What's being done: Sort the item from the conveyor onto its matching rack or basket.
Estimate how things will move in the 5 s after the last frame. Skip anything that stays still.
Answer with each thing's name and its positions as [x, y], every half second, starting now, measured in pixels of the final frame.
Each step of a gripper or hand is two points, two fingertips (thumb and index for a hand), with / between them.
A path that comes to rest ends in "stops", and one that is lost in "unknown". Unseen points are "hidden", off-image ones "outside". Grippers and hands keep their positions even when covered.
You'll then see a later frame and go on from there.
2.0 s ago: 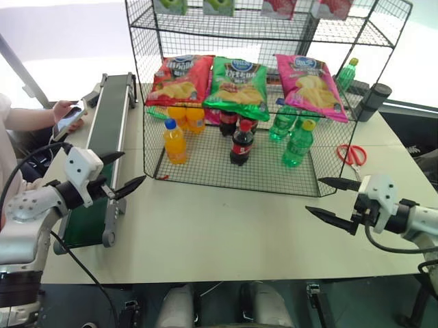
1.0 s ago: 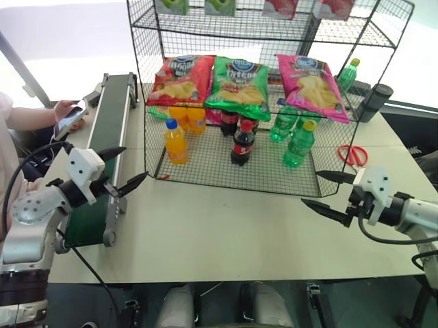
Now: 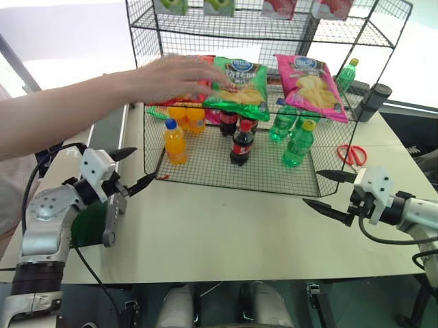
pink chip bag: [310, 87] [310, 89] [200, 87] [45, 60] [85, 27] [117, 85] [115, 95] [113, 105] [109, 117] [105, 131] [103, 145]
left gripper: [137, 148]/[157, 172] [141, 149]/[161, 174] [145, 151]/[166, 176] [150, 151]/[169, 175] [150, 157]/[168, 181] [146, 159]/[166, 183] [136, 164]/[156, 189] [99, 169]/[126, 192] [75, 165]/[99, 191] [62, 152]/[73, 186] [71, 163]/[81, 192]
right gripper: [315, 172]/[302, 199] [313, 170]/[299, 196] [313, 174]/[299, 201] [311, 175]/[297, 201] [305, 171]/[293, 197] [301, 169]/[289, 196] [289, 163]/[277, 190] [260, 166]/[255, 195] [243, 170]/[241, 201] [242, 161]/[237, 191] [243, 163]/[240, 194]
hand on the right: [214, 92]/[234, 85] [282, 74]/[302, 59] [198, 51]/[219, 49] outside [83, 36]/[86, 30] [121, 93]/[128, 96] [55, 126]/[62, 133] outside outside outside outside

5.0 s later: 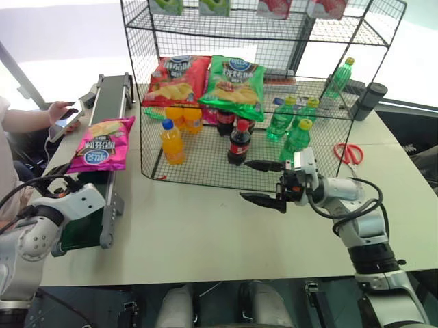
pink chip bag: [103, 145] [101, 161] [99, 164] [114, 165] [152, 168] [189, 170] [216, 171] [240, 164] [279, 149] [300, 124] [320, 100]
left gripper: [71, 163]/[81, 192] [75, 165]/[86, 191] [85, 173]/[91, 186] [105, 177]/[108, 184] [144, 180]/[144, 185] [184, 183]/[181, 187] [200, 183]/[198, 189] [198, 175]/[200, 187] [193, 159]/[203, 182] [202, 155]/[215, 178] [212, 150]/[227, 175]
right gripper: [243, 163]/[240, 194] [246, 161]/[241, 191] [247, 159]/[241, 190] [248, 160]/[242, 191] [249, 167]/[245, 192] [251, 173]/[248, 194] [257, 180]/[254, 196] [268, 182]/[265, 191] [290, 176]/[288, 179] [318, 140]/[316, 145] [347, 104]/[343, 111]

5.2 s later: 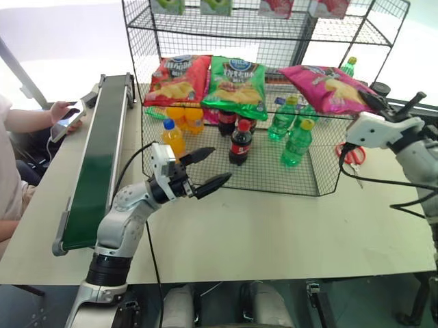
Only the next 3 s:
pink chip bag: [328, 90] [317, 82] [313, 84] [309, 84] [308, 82] [310, 83] [312, 84]
left gripper: [216, 148]/[232, 174] [214, 138]/[236, 161] [215, 134]/[239, 157] [219, 139]/[242, 163] [217, 139]/[239, 164] [215, 141]/[236, 167] [192, 148]/[211, 174]
right gripper: [358, 90]/[355, 97] [346, 82]/[338, 94] [354, 70]/[325, 104] [327, 81]/[300, 109] [320, 93]/[314, 102] [320, 88]/[302, 115] [319, 111]/[297, 143]

